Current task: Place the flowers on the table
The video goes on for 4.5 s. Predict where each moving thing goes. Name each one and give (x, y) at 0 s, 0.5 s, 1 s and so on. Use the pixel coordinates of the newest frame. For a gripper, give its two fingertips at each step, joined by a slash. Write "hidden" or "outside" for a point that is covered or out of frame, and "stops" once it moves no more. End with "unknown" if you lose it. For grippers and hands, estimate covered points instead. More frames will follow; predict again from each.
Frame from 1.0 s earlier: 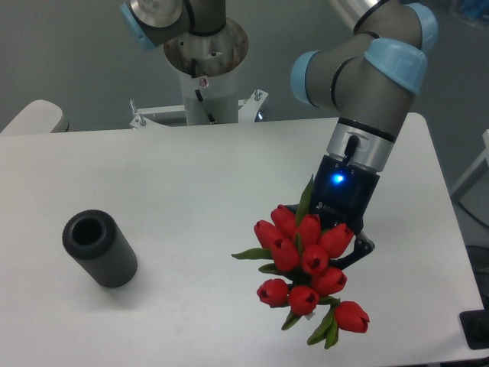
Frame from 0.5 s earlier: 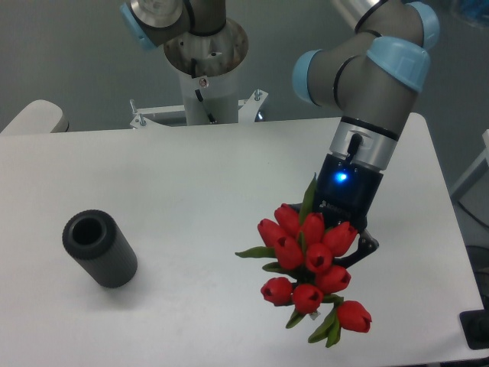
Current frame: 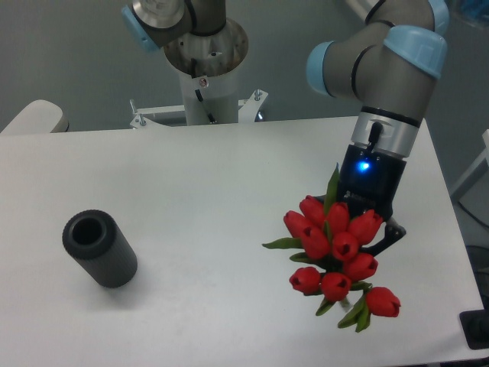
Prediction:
red tulip bouquet: (338, 255) (343, 253) (333, 240) (312, 224) (286, 211) (263, 203) (256, 201) stops
gripper: (334, 282)/(322, 276) (358, 269)/(347, 264) (364, 244)/(356, 238) (330, 219)/(325, 212) (301, 208)/(297, 201) (277, 201)/(273, 192) (286, 216)/(272, 188) (296, 253)/(278, 218) (292, 286)/(264, 253) (282, 319)/(247, 283)

